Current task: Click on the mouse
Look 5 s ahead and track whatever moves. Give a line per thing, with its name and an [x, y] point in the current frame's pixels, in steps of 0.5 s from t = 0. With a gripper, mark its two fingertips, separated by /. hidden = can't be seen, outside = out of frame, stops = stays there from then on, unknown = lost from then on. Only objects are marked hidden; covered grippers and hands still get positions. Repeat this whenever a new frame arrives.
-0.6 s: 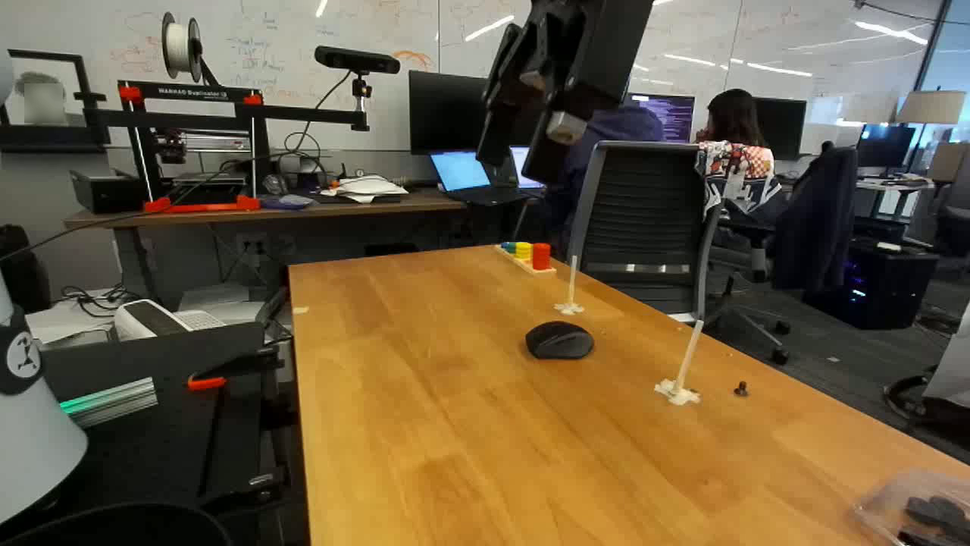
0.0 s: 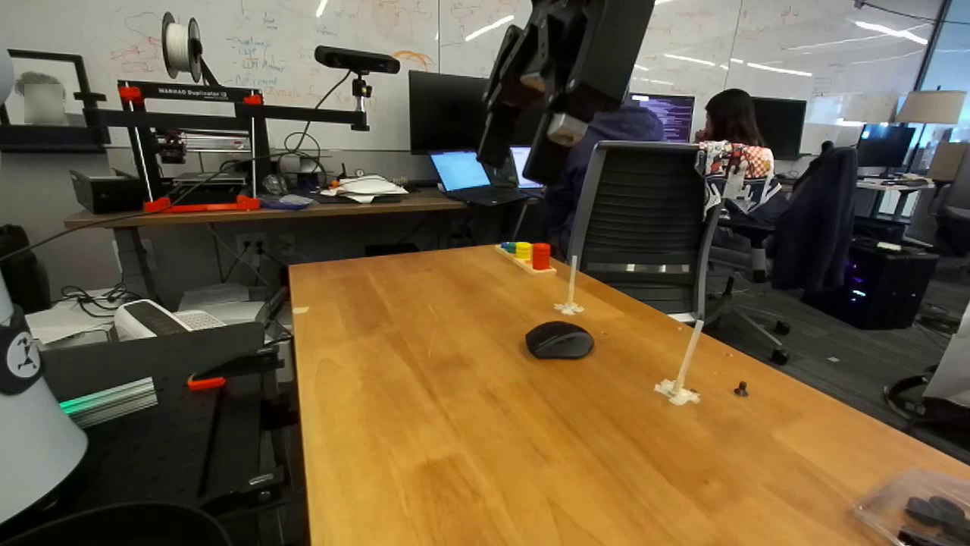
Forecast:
gripper: [539, 186]/[490, 170] [543, 198]/[492, 185] [542, 229]/[514, 225] [550, 277]/[550, 276] [547, 310]/[546, 310] [547, 325]/[547, 325] [551, 333]/[551, 333] [555, 329]/[555, 329] [567, 283]/[567, 283] [561, 251]/[560, 251] [583, 211]/[582, 211]

